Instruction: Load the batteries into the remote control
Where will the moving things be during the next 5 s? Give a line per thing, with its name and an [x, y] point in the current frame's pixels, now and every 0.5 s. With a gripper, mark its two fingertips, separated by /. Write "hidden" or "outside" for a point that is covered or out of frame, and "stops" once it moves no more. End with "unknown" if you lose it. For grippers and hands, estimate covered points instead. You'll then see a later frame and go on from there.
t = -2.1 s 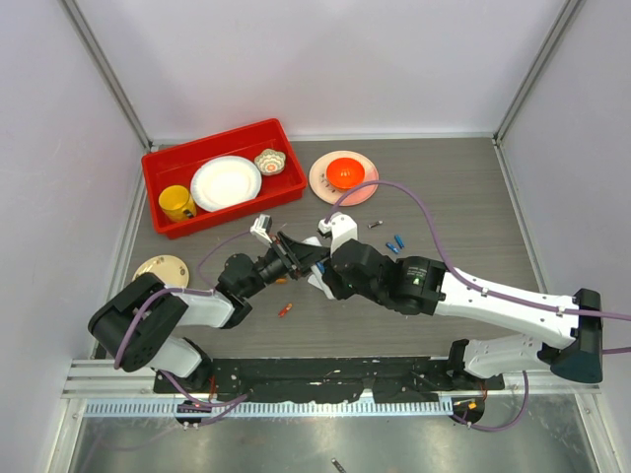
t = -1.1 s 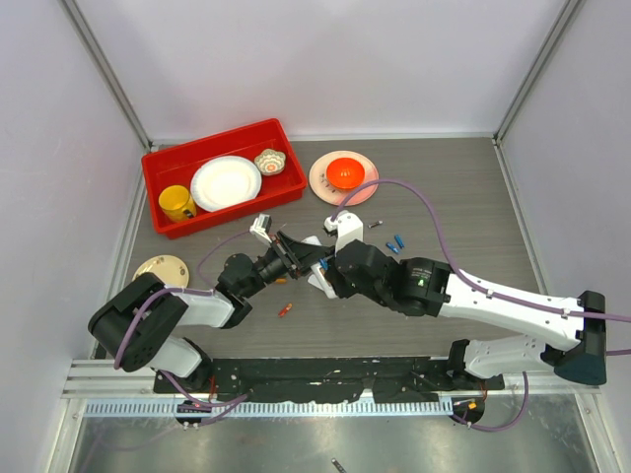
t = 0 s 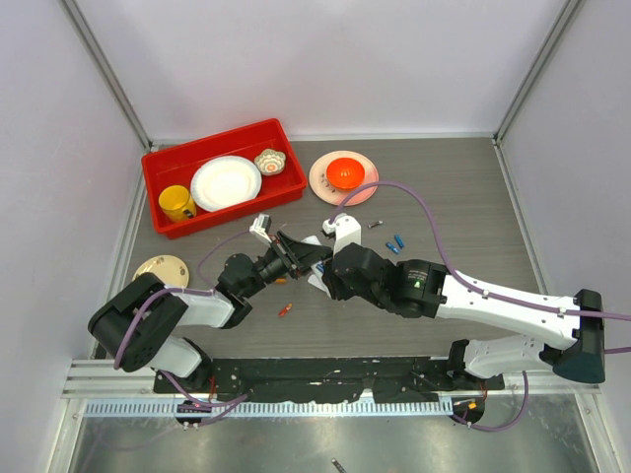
blue battery: [325, 270] hidden hidden hidden [332, 273] [334, 276] stops
robot's right gripper: [325, 277]/[334, 272] [327, 275]/[334, 272] [328, 275]/[335, 271] [328, 274]/[338, 269] [333, 272]/[345, 266] [324, 268]/[345, 259] [334, 263]/[354, 264] [328, 267]/[342, 272] [328, 266]/[339, 272] stops

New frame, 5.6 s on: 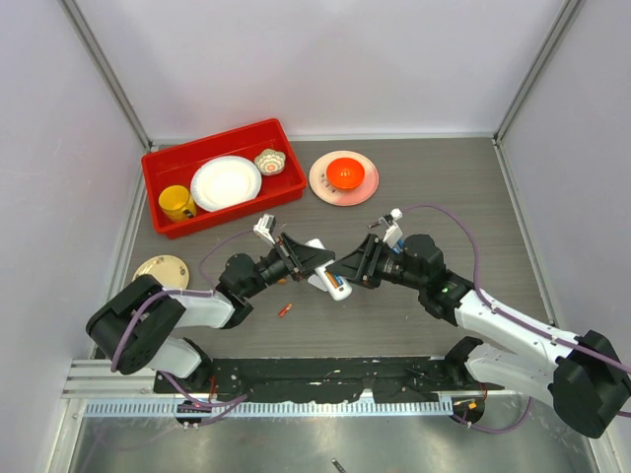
white remote control: [328, 270] [327, 268] [325, 267] [318, 264] [290, 261] [285, 275] stops
blue battery: [336, 278] [335, 276] [333, 274] [327, 271] [299, 267] [294, 283] [293, 287] [293, 288] [293, 288] stops
robot's left gripper: [332, 254]/[332, 251] [331, 253]/[332, 250] [330, 250]/[331, 247] [321, 246]/[321, 244] [294, 246]/[293, 244] [289, 258]/[289, 257] [290, 263]/[290, 262] stops
robot's right gripper: [328, 269]/[334, 273] [328, 270]/[333, 273] [326, 271]/[334, 276] [332, 263]/[346, 263] [341, 271]/[358, 267] [317, 285]/[335, 271] [322, 289]/[336, 276] [321, 290]/[335, 276] [319, 287]/[329, 276] [317, 291]/[324, 283] [328, 289]/[335, 283]

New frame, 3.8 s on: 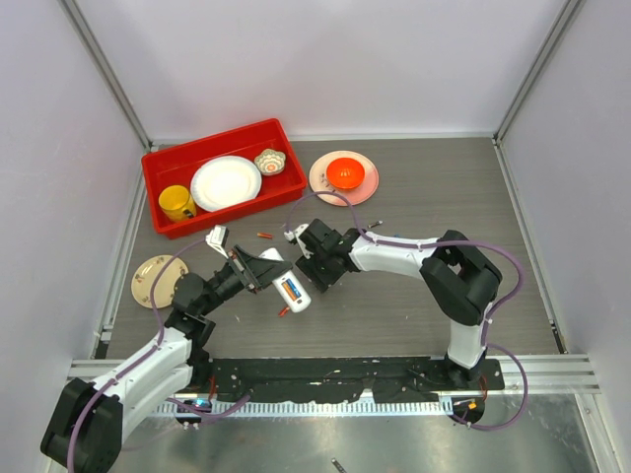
white remote control: [285, 280] [287, 279] [289, 278] [291, 277] [311, 271] [315, 270] stops
blue battery: [293, 289] [294, 287] [296, 285] [298, 284] [317, 278] hidden hidden hidden hidden hidden hidden
white battery cover: hidden hidden hidden [340, 261] [332, 273] [322, 278] stops
robot's left gripper: [290, 264]/[290, 263] [290, 265]/[290, 263] [290, 266]/[290, 264] [294, 263]/[295, 260] [316, 256]/[316, 254] [319, 256]/[321, 254] stops
robot's right gripper: [319, 287]/[330, 275] [317, 290]/[326, 281] [318, 290]/[325, 283] [341, 272]/[351, 267] [337, 285]/[345, 279] [327, 288]/[335, 282] [324, 287]/[333, 281] [325, 287]/[333, 281] [326, 288]/[335, 281] [326, 288]/[336, 280] [324, 289]/[339, 277]

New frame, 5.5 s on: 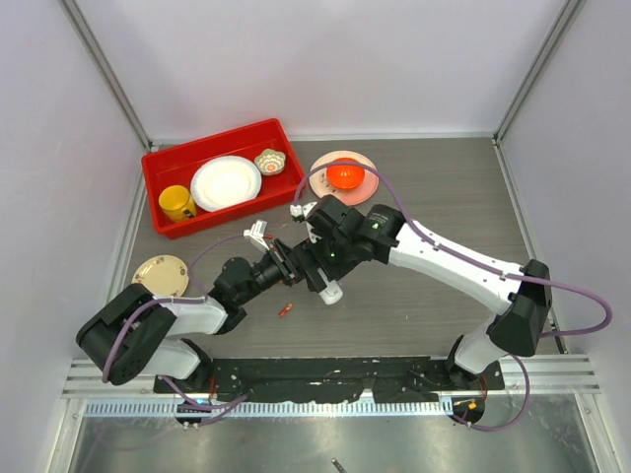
white remote control: [319, 275] [322, 276] [327, 278] [328, 279] [327, 278] [326, 277] [325, 276] [324, 275] [321, 274] [370, 251] [419, 233]
white battery cover: [326, 285] [328, 286] [332, 289] [333, 290] [332, 289] [331, 288] [330, 287] [329, 286] [325, 286] hidden [439, 240]
robot's left gripper: [324, 261]/[325, 258] [327, 262]/[327, 259] [334, 267]/[334, 264] [335, 265]/[334, 262] [334, 263]/[333, 261] [333, 263]/[333, 261] [333, 262]/[333, 260] [333, 261]/[333, 258] [332, 260]/[332, 258] [316, 247]/[313, 237] [285, 255]/[294, 246]
robot's right gripper: [311, 288]/[333, 272] [335, 267]/[358, 256] [331, 278]/[348, 272] [328, 287]/[339, 283] [327, 288]/[334, 286] [326, 285]/[331, 285] [325, 285]/[329, 284] [320, 285]/[323, 285] [316, 286]/[318, 286] [340, 260]/[346, 260] [438, 244]/[446, 243]

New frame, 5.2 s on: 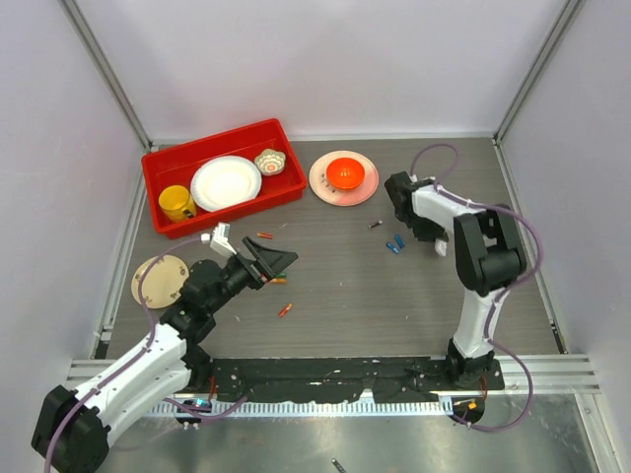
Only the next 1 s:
robot's left gripper: [283, 264]/[295, 254] [282, 275]/[296, 264] [283, 279]/[298, 267]

